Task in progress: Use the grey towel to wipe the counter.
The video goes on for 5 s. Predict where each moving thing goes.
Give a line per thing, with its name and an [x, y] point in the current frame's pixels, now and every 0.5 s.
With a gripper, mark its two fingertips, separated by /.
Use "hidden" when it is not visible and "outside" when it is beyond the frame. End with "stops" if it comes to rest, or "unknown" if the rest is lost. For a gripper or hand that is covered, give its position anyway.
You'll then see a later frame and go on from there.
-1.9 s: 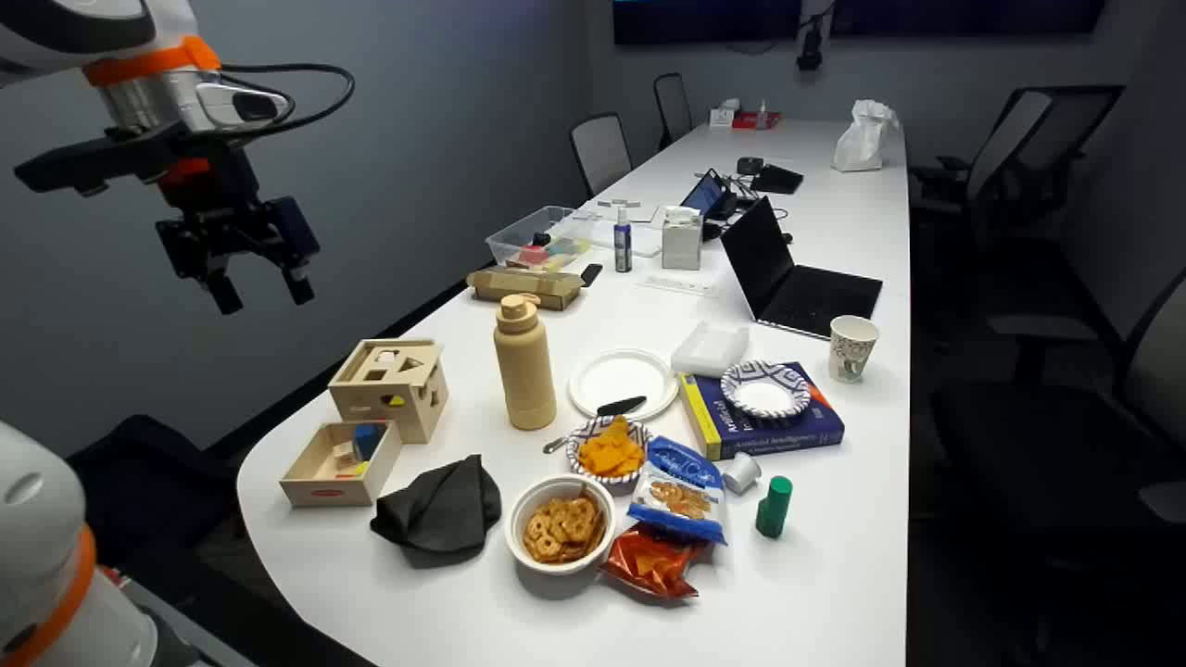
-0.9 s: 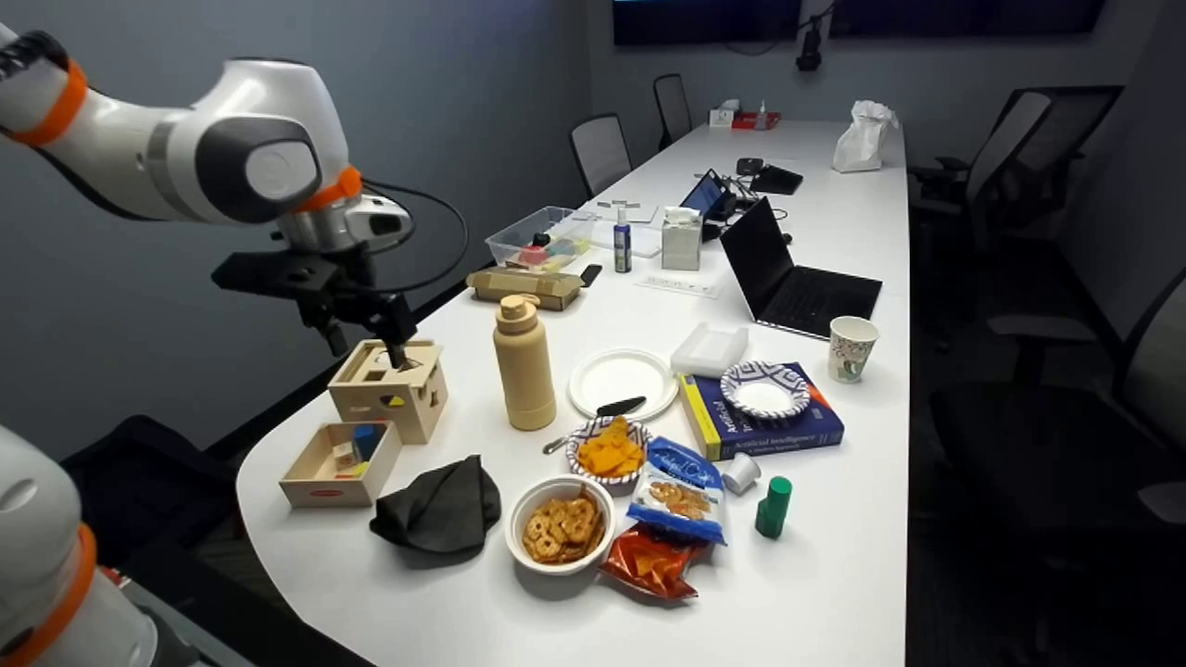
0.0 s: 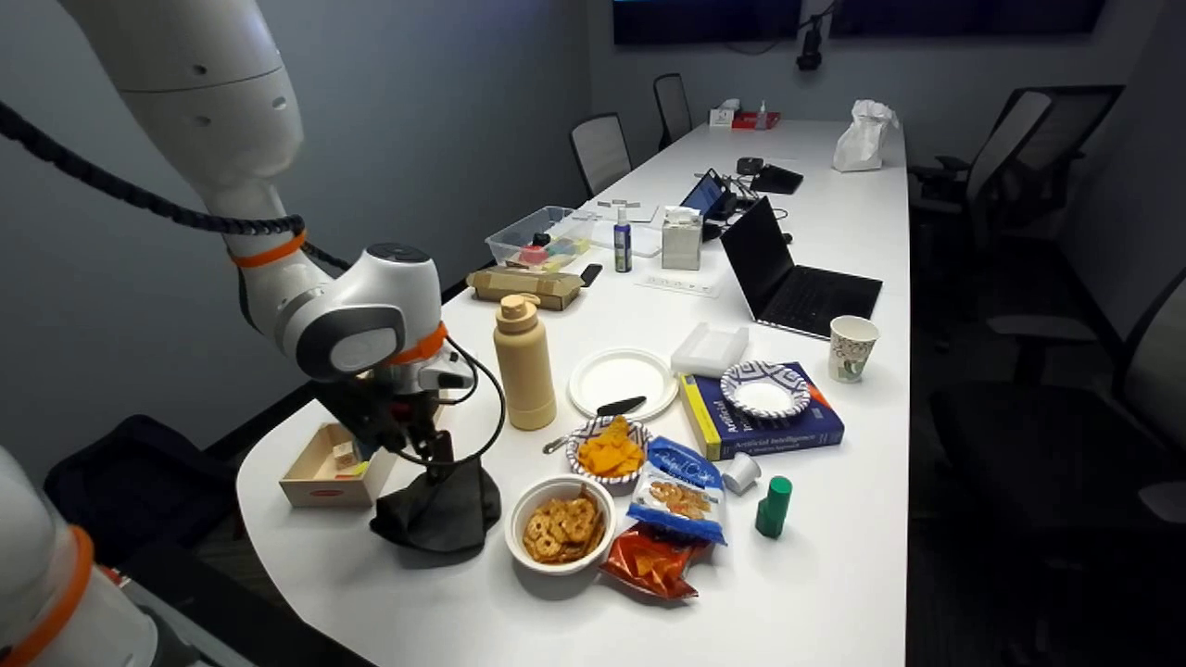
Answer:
dark grey towel: [437, 510] [439, 505] [440, 500] [445, 486] [457, 453] [461, 443] [471, 462] [471, 457] [464, 470] [474, 482] [479, 476]
gripper: [434, 480]/[400, 450] [444, 509]/[419, 482] [439, 506]/[432, 497] [454, 473]/[452, 471] [469, 428]/[466, 427] [460, 435]/[458, 434] [472, 467]/[470, 466] [481, 457]/[479, 455] [453, 467]/[451, 465] [481, 486]/[479, 484] [491, 469]/[489, 467]

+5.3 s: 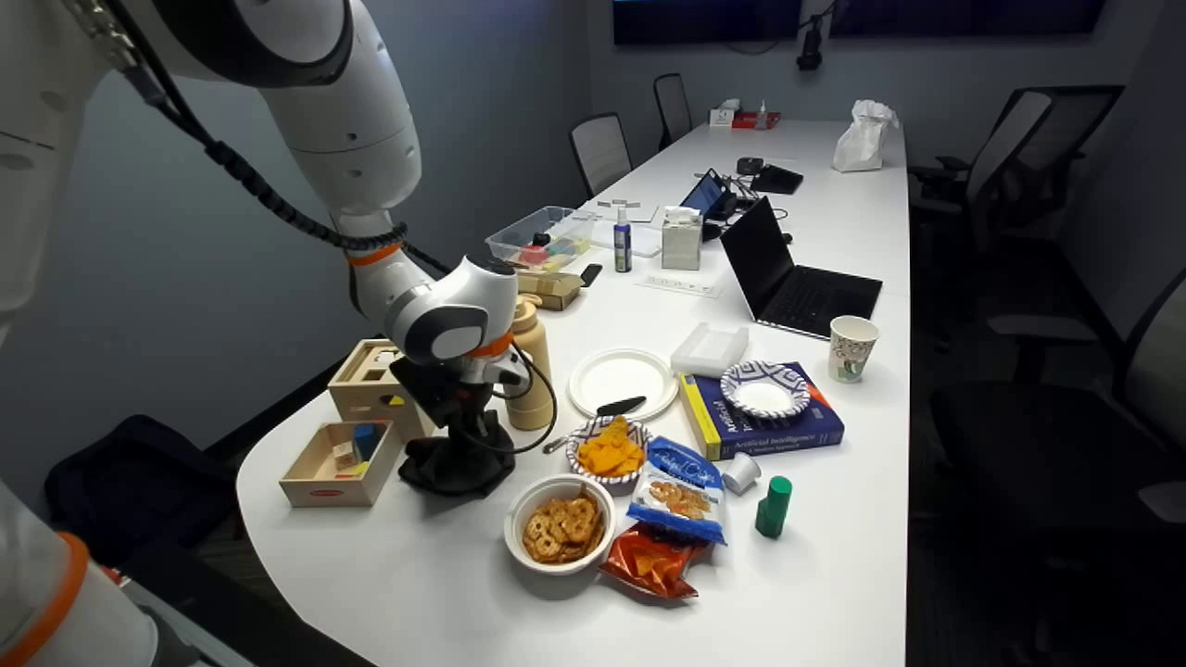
dark grey towel: [456, 461] [461, 480] [466, 498] [468, 503] [447, 475] [417, 518] [424, 555] [455, 519] [435, 509] [394, 548] [430, 552]
gripper: [457, 454]/[455, 452] [406, 500]/[404, 497] [428, 544]/[427, 540] [474, 494]/[473, 491] [430, 465]/[429, 463] [408, 512]/[407, 509] [413, 557]/[414, 553] [462, 509]/[461, 506] [421, 495]/[420, 492] [385, 544]/[384, 540] [421, 553]/[422, 549]

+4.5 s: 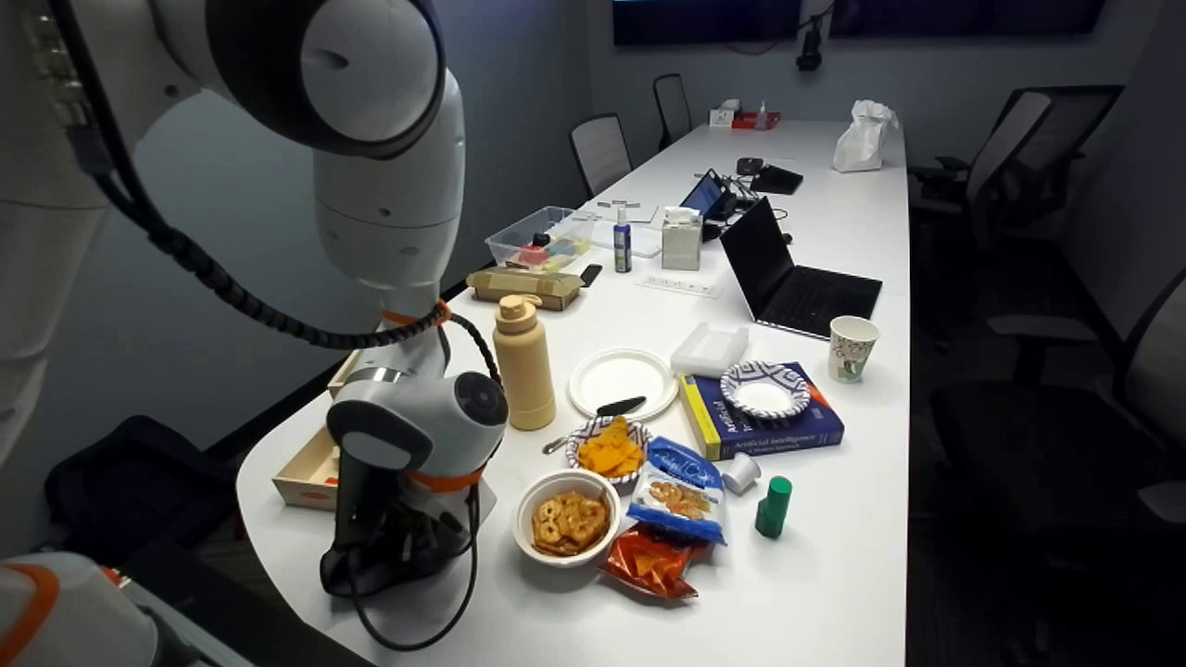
dark grey towel: [393, 552] [433, 552] [461, 497] [459, 482] [442, 510] [449, 535] [476, 509] [477, 486] [458, 492] [435, 535] [447, 548]
gripper: [385, 547]/[384, 543] [425, 550]/[425, 546] [459, 492]/[458, 489] [445, 482]/[443, 480] [433, 504]/[431, 500] [442, 537]/[441, 533] [479, 506]/[478, 502] [470, 475]/[468, 472] [452, 484]/[451, 481] [427, 529]/[426, 526] [449, 546]/[449, 542]

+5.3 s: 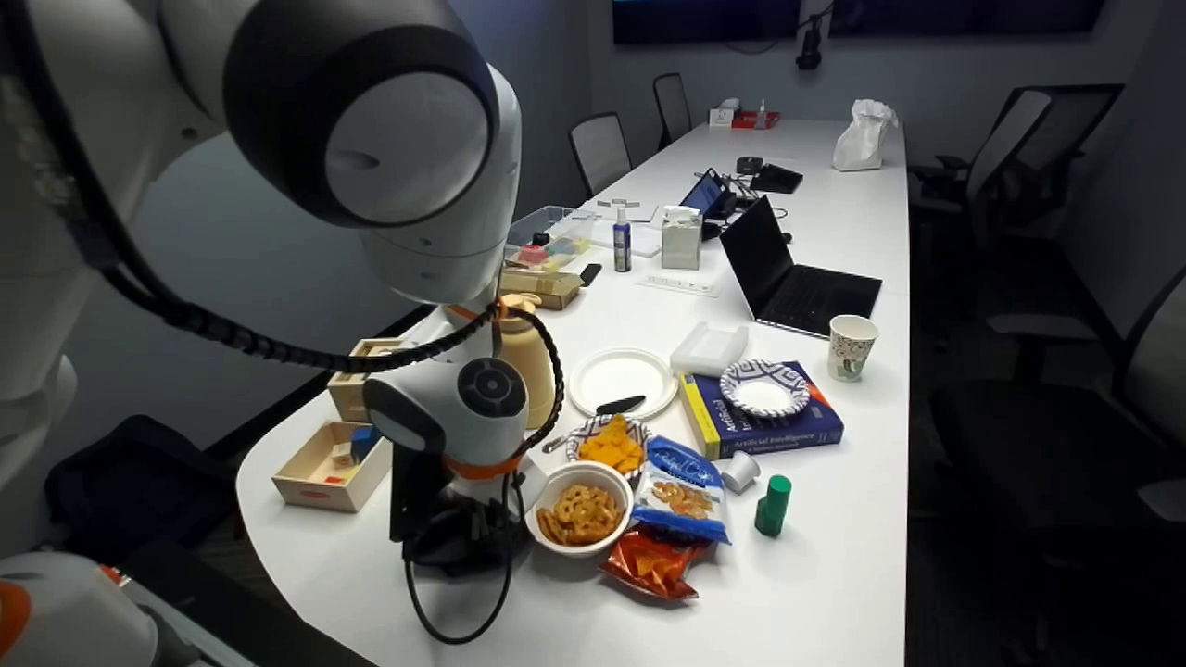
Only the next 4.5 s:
dark grey towel: [465, 535] [469, 487] [445, 479] [429, 512] [421, 546] [430, 552] stops
gripper: [469, 522]/[469, 518] [466, 476]/[465, 473] [435, 472]/[433, 469] [421, 502]/[420, 499] [416, 543]/[415, 540] [424, 537]/[424, 533] [415, 545]/[415, 540] [419, 552]/[413, 519] [426, 542]/[409, 491] [436, 494]/[413, 456]

